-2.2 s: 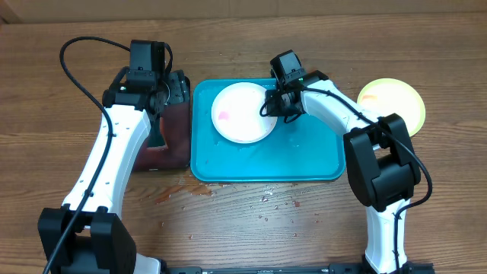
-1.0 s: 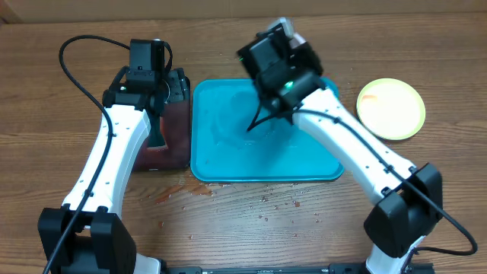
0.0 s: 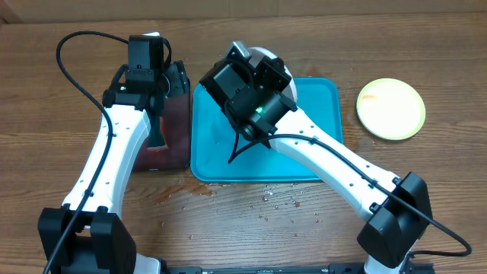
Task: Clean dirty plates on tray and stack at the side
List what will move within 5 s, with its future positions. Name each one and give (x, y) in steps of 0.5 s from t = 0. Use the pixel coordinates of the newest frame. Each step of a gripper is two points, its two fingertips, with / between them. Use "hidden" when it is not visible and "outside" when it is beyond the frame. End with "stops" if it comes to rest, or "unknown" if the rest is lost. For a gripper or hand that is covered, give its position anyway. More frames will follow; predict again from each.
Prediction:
white plate: (267, 81) (283, 78) (352, 66) (392, 77) (393, 95) (392, 101) (391, 107) stops
robot's left gripper: (150, 79)/(179, 73) (150, 85)/(179, 79) (152, 87)/(181, 82) (152, 88)/(181, 83) (152, 90)/(181, 84) (152, 90)/(181, 84) (152, 92)/(183, 87) (158, 91)/(207, 98) (201, 151)/(245, 165) (190, 144)/(237, 155) (199, 143)/(243, 155)
robot's right gripper: (280, 66)/(280, 66) (285, 71)/(285, 71) (404, 60)/(404, 60) (431, 89)/(431, 89) (433, 107)/(433, 107) (420, 103)/(450, 117) (407, 76)/(442, 92) (340, 67)/(383, 66) (320, 127)/(358, 119) (320, 129)/(359, 121) (313, 127)/(348, 123)

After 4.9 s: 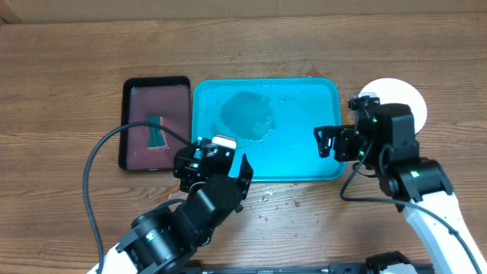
robot's left gripper: (197, 144)/(242, 156) (203, 151)/(246, 168) (186, 177)/(228, 194) (180, 175)/(223, 189) (180, 175)/(223, 189) (169, 167)/(212, 176) (142, 168)/(182, 169) (146, 163)/(185, 165) (131, 159)/(171, 157) (126, 163)/(165, 158) (127, 163)/(166, 159)
robot's right gripper: (314, 130)/(351, 126) (305, 141)/(339, 135) (310, 171)/(346, 156) (312, 174)/(347, 161) stops

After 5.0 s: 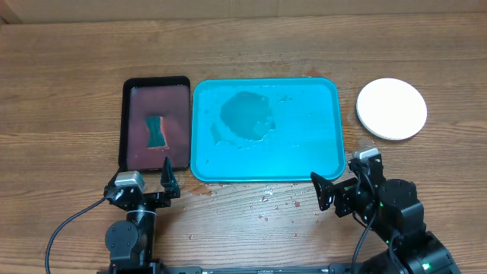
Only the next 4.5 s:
robot's right gripper: (312, 174)/(347, 161) (312, 174)/(347, 161) (312, 174)/(347, 161) (319, 201)/(354, 189) (335, 195)/(373, 187) (337, 170)/(375, 165) (345, 160)/(384, 156) (352, 152)/(393, 147) (349, 155)/(388, 152) (349, 155)/(388, 152)

